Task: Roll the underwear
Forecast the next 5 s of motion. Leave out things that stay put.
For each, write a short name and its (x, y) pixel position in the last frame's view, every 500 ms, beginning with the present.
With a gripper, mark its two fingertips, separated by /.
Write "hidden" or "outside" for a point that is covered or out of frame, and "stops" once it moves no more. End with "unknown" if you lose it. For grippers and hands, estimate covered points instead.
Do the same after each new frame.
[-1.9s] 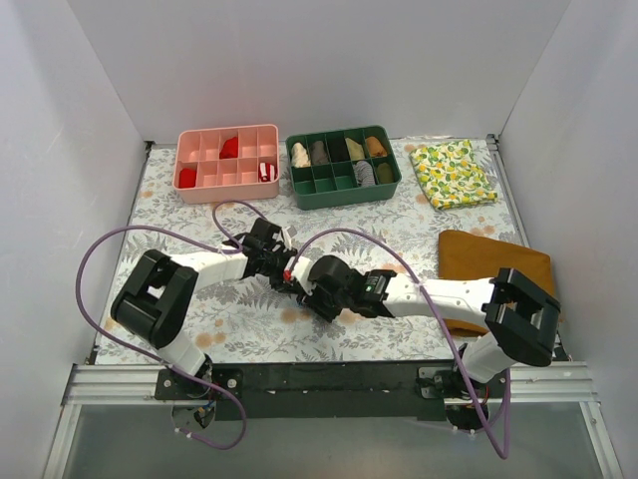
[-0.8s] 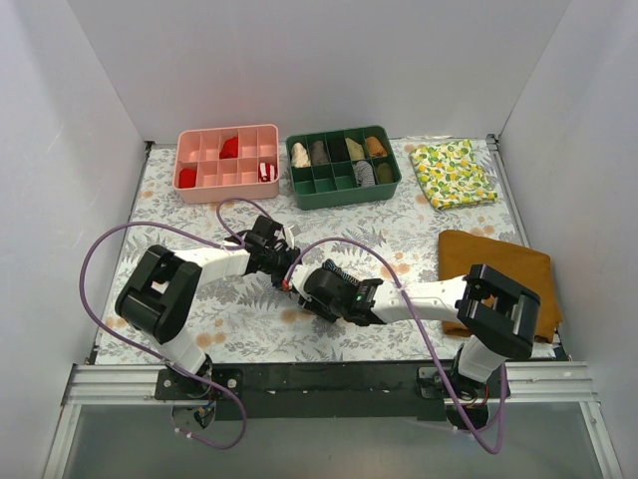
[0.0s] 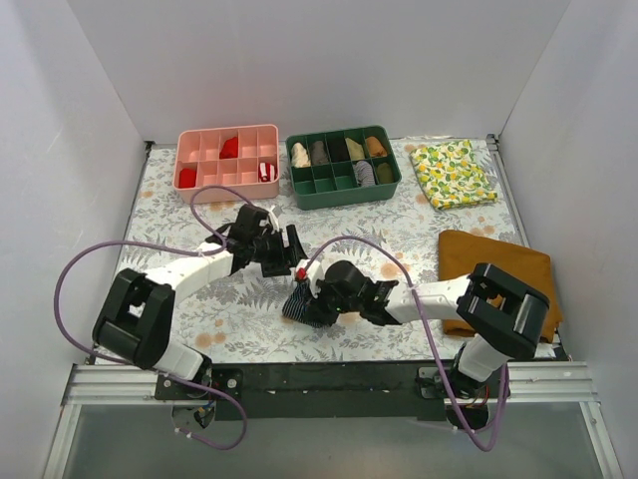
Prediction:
navy striped underwear: (308, 304) (311, 305) (313, 305) (314, 305) (316, 305) (323, 303) hidden hidden hidden (318, 304) (317, 306)
robot's left gripper: (291, 272)/(312, 265) (278, 281)/(300, 273) (279, 310)/(298, 302) (290, 310)/(303, 305) (300, 308)/(305, 306) (308, 302)/(310, 301) (311, 298)/(313, 297) (312, 297)/(315, 296) (313, 297)/(315, 297) (311, 295)/(316, 294) (292, 274)/(311, 267)
robot's right gripper: (306, 317)/(306, 317) (312, 317)/(312, 317) (315, 316)/(315, 316) (317, 315)/(317, 315) (318, 316)/(318, 316) (319, 313)/(324, 309) (328, 300)/(335, 289) (324, 317)/(330, 303) (328, 318)/(334, 304) (327, 314)/(330, 310) (318, 317)/(321, 313)

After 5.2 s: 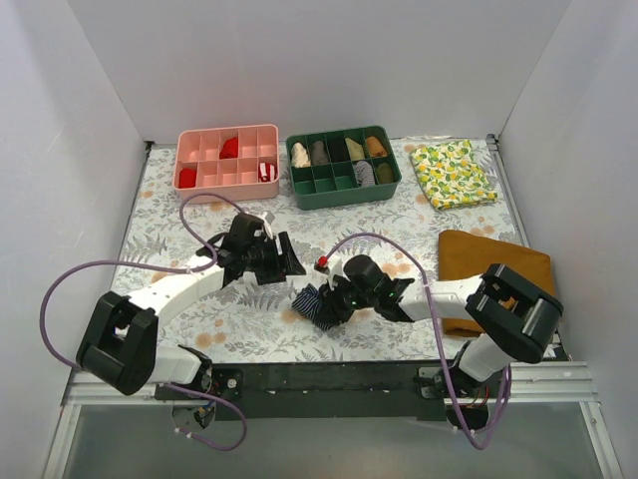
navy striped underwear: (316, 306) (318, 316) (320, 318) (321, 318) (323, 318) (328, 312) (330, 310) (329, 312) hidden hidden (325, 313)
robot's left gripper: (286, 278)/(305, 272) (283, 300)/(302, 293) (289, 309)/(307, 304) (298, 314)/(311, 309) (306, 311)/(308, 310) (313, 304)/(315, 303) stops
robot's right gripper: (317, 319)/(319, 316) (319, 326)/(320, 324) (322, 326)/(324, 326) (323, 326)/(324, 326) (324, 326)/(326, 325) (330, 308)/(340, 300) (324, 305)/(335, 291) (324, 318)/(333, 301) (331, 326)/(340, 309) (328, 321)/(337, 308) (330, 322)/(331, 321)

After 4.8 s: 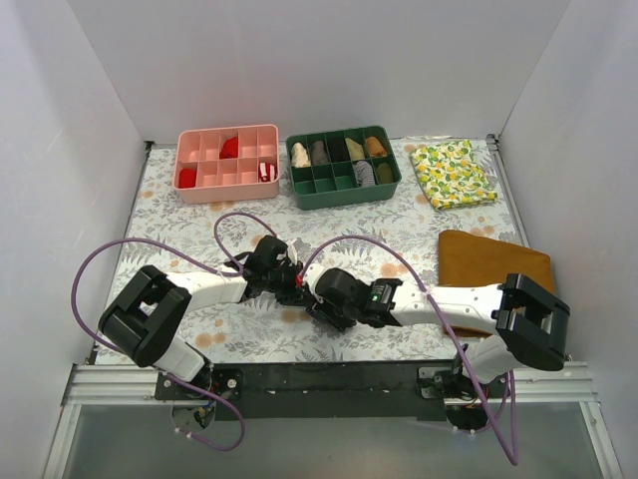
navy striped underwear: (326, 312) (324, 314) (315, 320) (317, 322) (318, 329) (318, 334) (318, 334) (320, 329) (328, 309) (326, 314) (332, 314)
robot's left gripper: (314, 304)/(316, 304) (312, 304)/(314, 304) (290, 299)/(310, 295) (287, 312)/(306, 308) (295, 316)/(314, 312) (301, 321)/(322, 314) (302, 321)/(318, 316) (311, 312)/(314, 312) (316, 297)/(319, 296) (315, 304)/(318, 303) (321, 301)/(324, 301)
robot's right gripper: (329, 319)/(334, 311) (327, 325)/(328, 324) (311, 332)/(313, 330) (319, 334)/(321, 333) (323, 342)/(324, 341) (320, 341)/(321, 341) (320, 340)/(321, 339) (323, 334)/(324, 333) (339, 313)/(341, 312) (328, 334)/(342, 324) (347, 333)/(368, 322)

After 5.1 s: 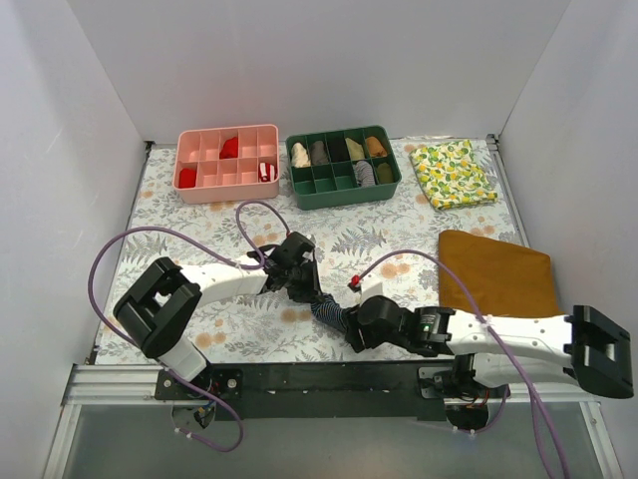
navy striped underwear: (333, 314) (334, 317) hidden hidden (330, 316) (330, 315) hidden hidden (327, 319) (310, 324) (318, 315)
robot's left gripper: (320, 301)/(323, 301) (322, 301)/(325, 301) (322, 301)/(326, 301) (324, 302)/(327, 302) (324, 302)/(328, 302) (325, 303)/(328, 302) (325, 303)/(328, 302) (325, 303)/(328, 303) (278, 286)/(308, 278) (268, 303)/(297, 292) (265, 289)/(289, 279)
robot's right gripper: (346, 336)/(364, 326) (329, 321)/(352, 305) (324, 320)/(340, 296) (333, 329)/(342, 312) (338, 333)/(348, 320) (335, 329)/(353, 309) (331, 328)/(346, 307) (338, 322)/(339, 321) (334, 331)/(337, 327) (306, 336)/(309, 334) (332, 310)/(336, 309)

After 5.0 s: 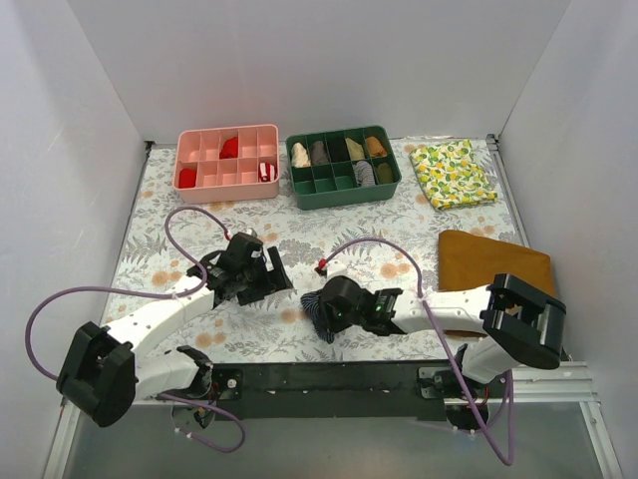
navy striped underwear: (318, 315) (342, 277) (349, 226) (360, 150) (351, 154) (345, 166) hidden (344, 175) (345, 177) stops
robot's left gripper: (263, 296)/(291, 284) (270, 285)/(291, 277) (275, 283)/(295, 275) (277, 282)/(297, 275) (275, 280)/(293, 273) (272, 279)/(289, 271) (271, 280)/(288, 272) stops
robot's right gripper: (320, 321)/(324, 319) (345, 277)/(350, 276) (352, 219)/(357, 219) (356, 157)/(361, 156) (351, 169)/(354, 166) (340, 177)/(344, 175) (343, 180)/(347, 179) (347, 186)/(351, 185) (347, 190)/(351, 189) (341, 188)/(358, 183) (354, 182)/(354, 182)

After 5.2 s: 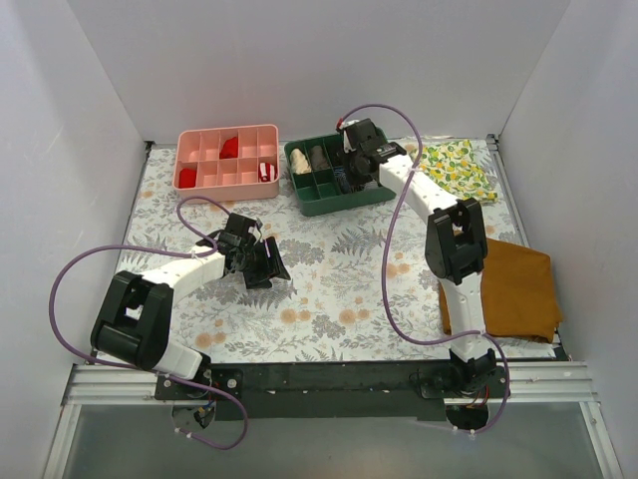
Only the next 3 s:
robot's left gripper: (272, 284)/(289, 277) (271, 286)/(289, 279) (271, 287)/(289, 279) (273, 284)/(290, 277) (273, 285)/(290, 278) (271, 284)/(292, 276) (269, 266)/(297, 255)
robot's right gripper: (353, 181)/(353, 181) (349, 177)/(354, 176) (348, 164)/(348, 164) (354, 178)/(354, 178) (352, 189)/(352, 189) (350, 191)/(350, 191) (354, 158)/(372, 153)

